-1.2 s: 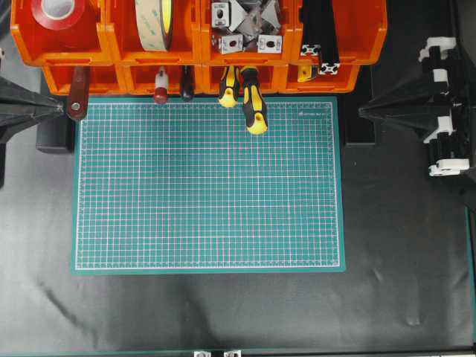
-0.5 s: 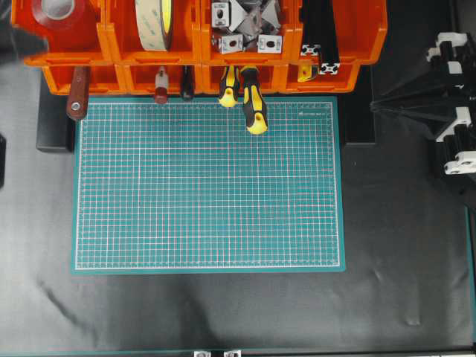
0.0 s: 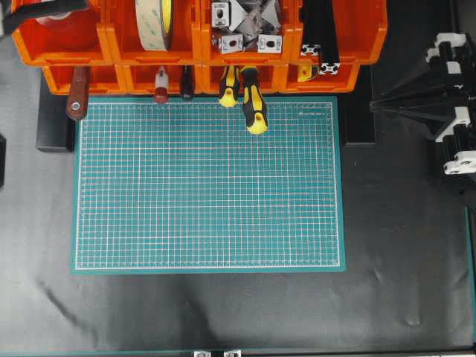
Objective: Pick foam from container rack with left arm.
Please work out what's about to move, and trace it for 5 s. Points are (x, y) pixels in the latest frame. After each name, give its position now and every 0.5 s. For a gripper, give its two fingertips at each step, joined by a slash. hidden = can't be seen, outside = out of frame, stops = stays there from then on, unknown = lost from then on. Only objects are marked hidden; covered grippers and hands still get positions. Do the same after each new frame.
foam tape roll: (154, 13) (154, 13) (154, 13) (154, 13) (159, 26) (164, 38) (170, 68) (177, 123) (184, 179) (202, 237) (221, 266)
robot's left gripper: (97, 8)/(98, 8) (120, 5)/(146, 5) outside outside outside outside (156, 114)/(157, 130) (179, 211)/(180, 231) (184, 213)/(186, 234) (184, 193)/(184, 251) (175, 182)/(175, 240)
robot's right gripper: (401, 105)/(399, 96) (404, 113)/(402, 104) (405, 122)/(403, 113) (405, 129)/(403, 120) (405, 130)/(403, 121) (407, 132)/(404, 123) (414, 130)/(412, 121) (418, 132)/(415, 123) (422, 130)/(419, 121) stops

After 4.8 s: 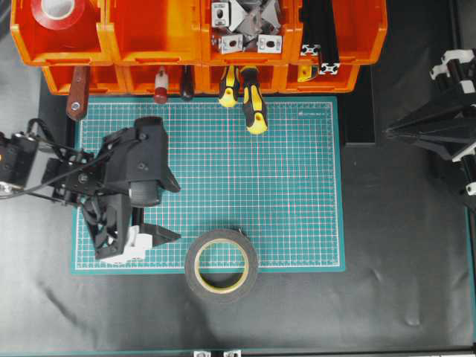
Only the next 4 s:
robot's left gripper: (182, 186)/(183, 244) (160, 173)/(156, 235) (103, 140)/(85, 209) (23, 97)/(5, 168) (28, 103)/(12, 171) (13, 99)/outside stops

